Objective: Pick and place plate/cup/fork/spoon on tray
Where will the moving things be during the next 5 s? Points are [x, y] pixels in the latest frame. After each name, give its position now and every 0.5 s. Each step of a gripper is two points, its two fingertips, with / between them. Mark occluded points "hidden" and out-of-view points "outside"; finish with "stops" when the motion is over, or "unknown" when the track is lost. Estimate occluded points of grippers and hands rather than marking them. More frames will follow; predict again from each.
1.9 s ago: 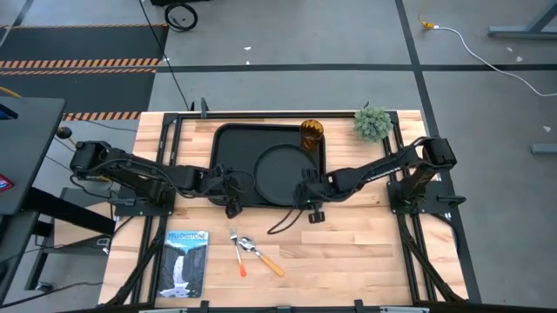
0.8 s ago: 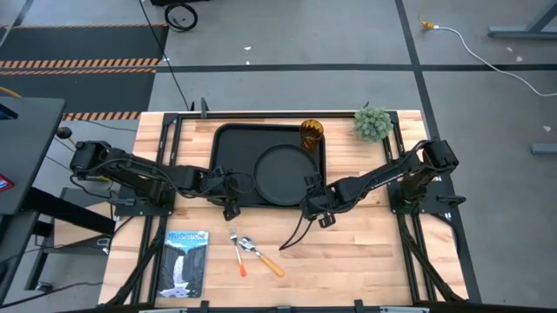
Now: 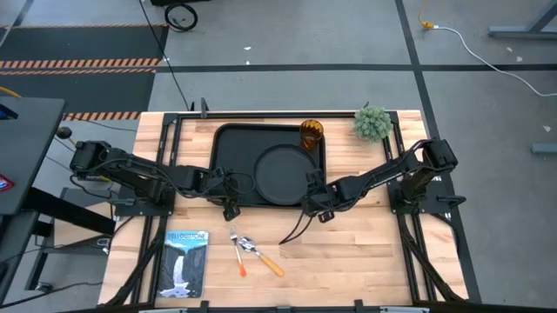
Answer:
robot's left gripper: [239, 194]/[240, 199] [239, 194]/[240, 199] [238, 203]/[239, 208] [240, 213]/[241, 218] [241, 212]/[244, 216] [246, 215]/[248, 216] [257, 227]/[259, 229] [249, 232]/[253, 235] [235, 229]/[239, 234] [227, 228]/[231, 233] [223, 228]/[226, 233]
robot's right gripper: [310, 196]/[308, 190] [307, 195]/[306, 189] [306, 190]/[306, 184] [305, 183]/[306, 177] [303, 184]/[303, 177] [310, 191]/[310, 184] [317, 202]/[316, 195] [317, 203]/[316, 196] [319, 207]/[318, 200] stops

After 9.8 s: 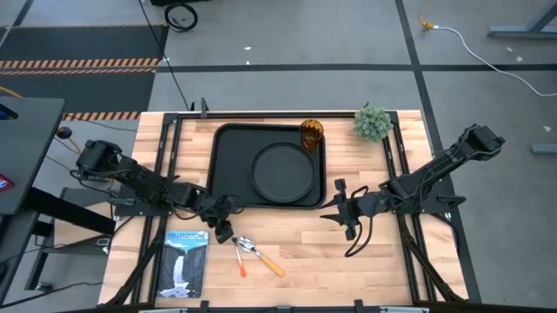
fork with orange handle: [238, 254] [240, 254] [239, 256] [234, 262] [235, 251] [233, 245] [235, 232] [238, 209] [238, 193] [235, 185] [233, 177]
robot's left gripper: [231, 230]/[233, 233] [233, 229]/[233, 230] [232, 232]/[232, 232] [229, 236]/[229, 236] [229, 227]/[229, 227] [224, 221]/[224, 222] [224, 210]/[224, 210] [228, 187]/[228, 187] [229, 164]/[229, 164] [228, 155]/[228, 155] [231, 154]/[231, 154]

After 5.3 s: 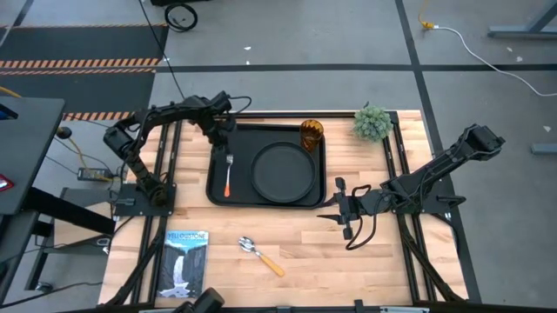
robot's left gripper: [229, 153]/[229, 153] [230, 153]/[230, 153] [229, 151]/[229, 153] [229, 150]/[229, 154] [229, 160]/[229, 164] [233, 187]/[233, 190] [232, 213]/[233, 216] [239, 225]/[241, 228] [238, 227]/[238, 231] [237, 230]/[238, 234] [236, 230]/[236, 230]

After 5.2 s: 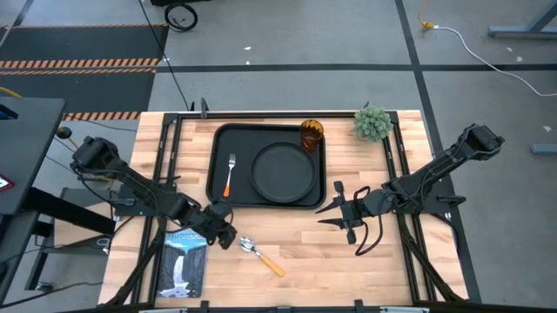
spoon with yellow-orange handle: [261, 256] [261, 256] [260, 257] [259, 258] [258, 258] [258, 254] [256, 249] [252, 241] [249, 231] [247, 220] [245, 204]
robot's left gripper: [235, 230]/[237, 233] [234, 233]/[240, 238] [238, 238]/[243, 243] [239, 238]/[242, 240] [242, 238]/[242, 239] [244, 236]/[244, 236] [244, 225]/[244, 226] [241, 216]/[241, 217] [242, 206]/[242, 206] [237, 196]/[237, 196] [236, 184]/[236, 184]

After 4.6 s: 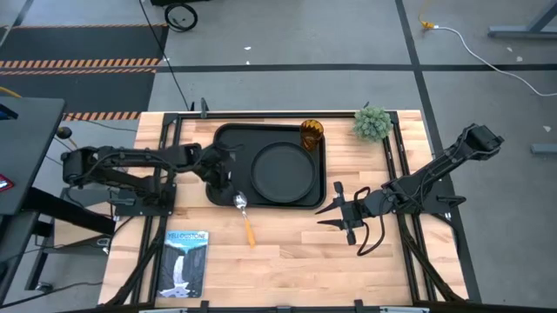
spoon with yellow-orange handle: [246, 218] [245, 200] [244, 183] [242, 173] stops
robot's left gripper: [237, 194]/[237, 194] [235, 181]/[235, 181] [231, 159]/[231, 159] [234, 149]/[234, 149] [238, 148]/[238, 148] [239, 147]/[239, 147] [242, 149]/[242, 149] [243, 150]/[243, 151] [241, 147]/[243, 150] [241, 148]/[243, 154] [257, 160]/[258, 165]
robot's right gripper: [317, 222]/[316, 215] [317, 222]/[315, 214] [317, 222]/[315, 214] [316, 220]/[315, 212] [316, 218]/[314, 210] [315, 217]/[314, 209] [315, 217]/[314, 209] [316, 218]/[315, 210] [316, 219]/[315, 211] [316, 219]/[315, 211] [325, 209]/[324, 201]

